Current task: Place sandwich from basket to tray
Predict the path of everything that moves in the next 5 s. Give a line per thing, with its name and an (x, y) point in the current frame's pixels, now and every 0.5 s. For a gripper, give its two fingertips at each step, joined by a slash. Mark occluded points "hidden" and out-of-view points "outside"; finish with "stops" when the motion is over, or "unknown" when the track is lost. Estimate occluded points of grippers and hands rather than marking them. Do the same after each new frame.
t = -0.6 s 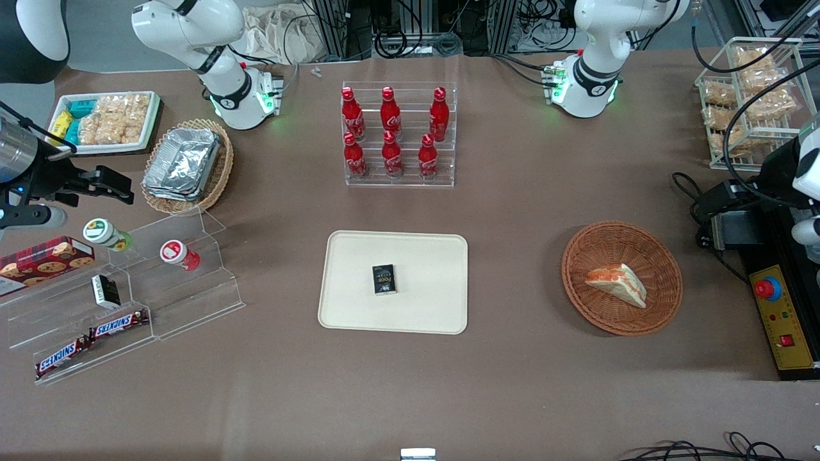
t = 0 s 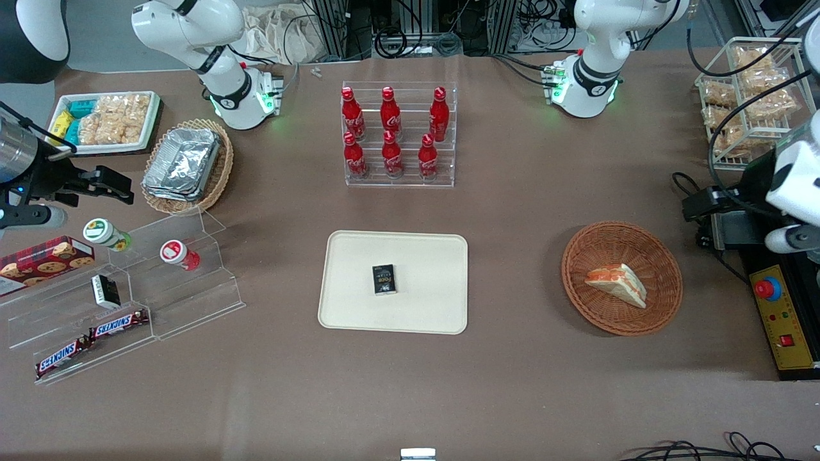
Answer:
wedge sandwich: (619, 283) (619, 283) (619, 283) (619, 283) (619, 283) (619, 283) (624, 271) (632, 251) (560, 242) (493, 257) (455, 269)
gripper: (688, 225)/(741, 216) (652, 238)/(696, 227) (636, 267)/(666, 246) (626, 287)/(644, 259) (620, 296)/(634, 267) (623, 294)/(633, 274) (633, 276)/(637, 267) (641, 253)/(645, 247) (562, 236)/(568, 234) (488, 244)/(495, 245) (453, 258)/(459, 259)

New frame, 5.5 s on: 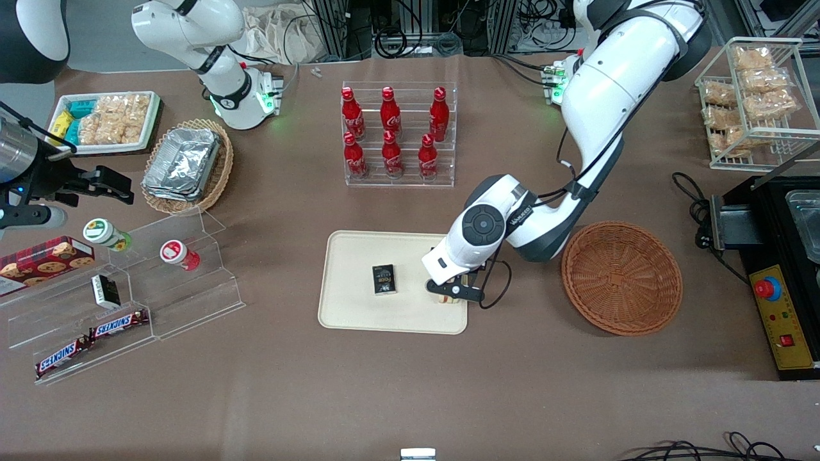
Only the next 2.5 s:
gripper: (448, 269)/(454, 270) (443, 266)/(471, 270) (517, 244)/(563, 244) (616, 214)/(672, 210) (677, 200)/(734, 196) (692, 199)/(749, 192)

